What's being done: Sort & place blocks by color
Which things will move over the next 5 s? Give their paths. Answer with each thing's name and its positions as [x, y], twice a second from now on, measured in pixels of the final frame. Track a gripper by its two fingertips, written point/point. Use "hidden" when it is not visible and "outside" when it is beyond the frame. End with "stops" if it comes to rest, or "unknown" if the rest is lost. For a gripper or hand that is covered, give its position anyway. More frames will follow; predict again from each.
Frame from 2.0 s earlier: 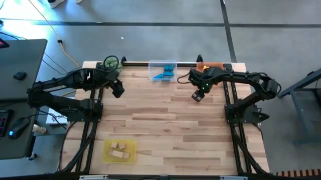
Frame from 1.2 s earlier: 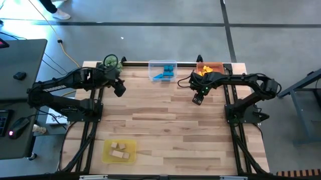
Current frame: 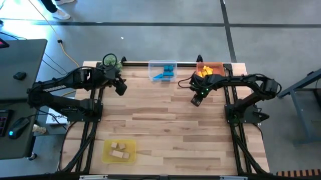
small wooden cube: hidden hidden [167, 100] [164, 107] [164, 105] [161, 105] [159, 105] [159, 104] [158, 104] [153, 109] [140, 123]
robot's left gripper: [121, 75]/[126, 80] [125, 82]/[128, 87] [128, 89]/[131, 94] [129, 93]/[131, 98] [142, 97]/[142, 104] [153, 104]/[153, 112] [159, 104]/[159, 112] [159, 103]/[159, 111] [159, 104]/[160, 108] [157, 106]/[157, 110] [137, 126]/[137, 130]
robot's right gripper: [196, 99]/[197, 97] [181, 97]/[182, 95] [168, 100]/[169, 98] [163, 109]/[164, 106] [163, 108]/[163, 105] [159, 108]/[159, 105] [159, 109]/[159, 106] [159, 109]/[159, 106] [159, 108]/[159, 105] [159, 108]/[159, 102] [160, 102]/[161, 96]

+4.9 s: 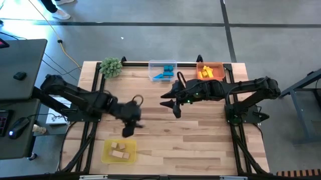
small wooden cube: [140, 123] hidden hidden hidden hidden [132, 147] stops
robot's left gripper: [143, 122]/[143, 125] [120, 141]/[120, 144] [118, 151]/[117, 155] [122, 148]/[122, 153] [127, 143]/[128, 149] [140, 124]/[140, 131] [129, 103]/[129, 110] [122, 99]/[121, 105] [121, 102]/[120, 108] [123, 100]/[123, 106] [124, 96]/[124, 100]
robot's right gripper: [160, 103]/[161, 98] [160, 95]/[161, 90] [160, 95]/[161, 90] [161, 98]/[162, 93] [163, 96]/[164, 91] [163, 94]/[164, 89] [159, 89]/[160, 85] [158, 89]/[160, 85] [158, 98]/[159, 94] [178, 89]/[178, 83] [200, 90]/[200, 85]

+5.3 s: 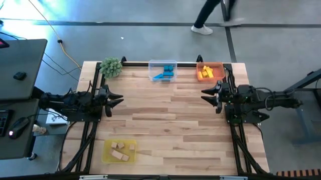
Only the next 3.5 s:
robot's right gripper: [201, 96]/[201, 91] [203, 100]/[203, 95] [202, 103]/[202, 98] stops

